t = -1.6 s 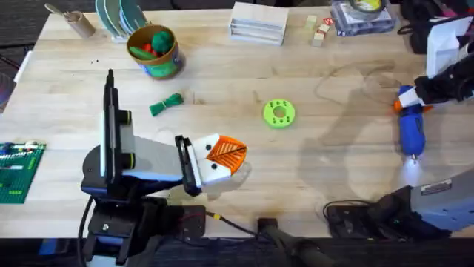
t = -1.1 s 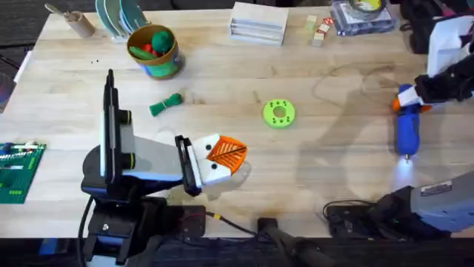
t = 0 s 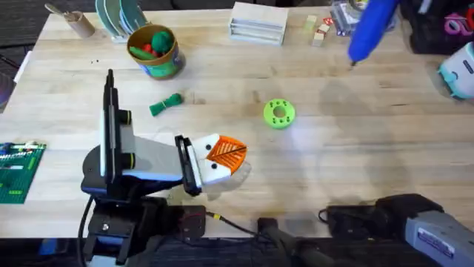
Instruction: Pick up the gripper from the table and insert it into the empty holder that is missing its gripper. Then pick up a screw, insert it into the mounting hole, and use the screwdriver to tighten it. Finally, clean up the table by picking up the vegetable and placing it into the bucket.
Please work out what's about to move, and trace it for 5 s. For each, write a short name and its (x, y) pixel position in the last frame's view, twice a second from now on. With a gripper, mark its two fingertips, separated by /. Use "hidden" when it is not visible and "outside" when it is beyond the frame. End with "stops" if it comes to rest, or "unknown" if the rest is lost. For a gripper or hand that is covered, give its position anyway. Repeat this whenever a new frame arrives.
blue electric screwdriver: (379, 13) (312, 26) (244, 39) (203, 57) (198, 68) (193, 77) (207, 45) (265, 33) (314, 42) hidden hidden
right gripper: outside outside (226, 26)/(243, 0) (179, 59)/(201, 36) (175, 67)/(195, 44) (171, 73)/(189, 51) (182, 35)/(202, 20) (247, 29)/(260, 15) (298, 63)/(302, 45) (289, 91)/(293, 63) (283, 96)/(296, 53)

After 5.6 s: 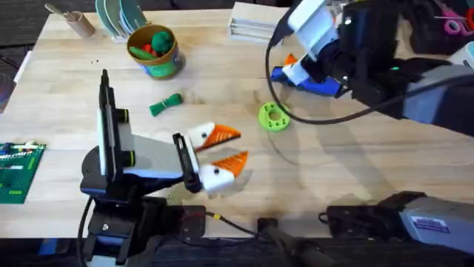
green toy vegetable: (166, 104) (166, 104) (166, 104) (166, 104) hidden (166, 104) (166, 104) (167, 104) (169, 102) (164, 93) (153, 51)
left gripper: (241, 134)/(247, 152) (241, 136)/(247, 150) (222, 116)/(242, 137) (194, 99)/(228, 121) (160, 99)/(200, 113) (140, 101)/(180, 112) (145, 98)/(178, 110) (151, 97)/(176, 108) (161, 99)/(172, 106) (156, 90)/(167, 97) (146, 53)/(158, 59)
right gripper: (287, 61)/(310, 30) (295, 19)/(320, 4) (286, 34)/(317, 16) (278, 46)/(315, 26) stops

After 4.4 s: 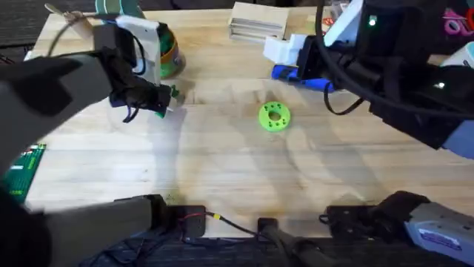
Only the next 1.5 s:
green toy vegetable: (166, 102) (155, 60) (144, 18) hidden
left gripper: (159, 97)/(169, 105) (148, 60)/(160, 66) (138, 24)/(151, 28) (130, 29)/(162, 37)

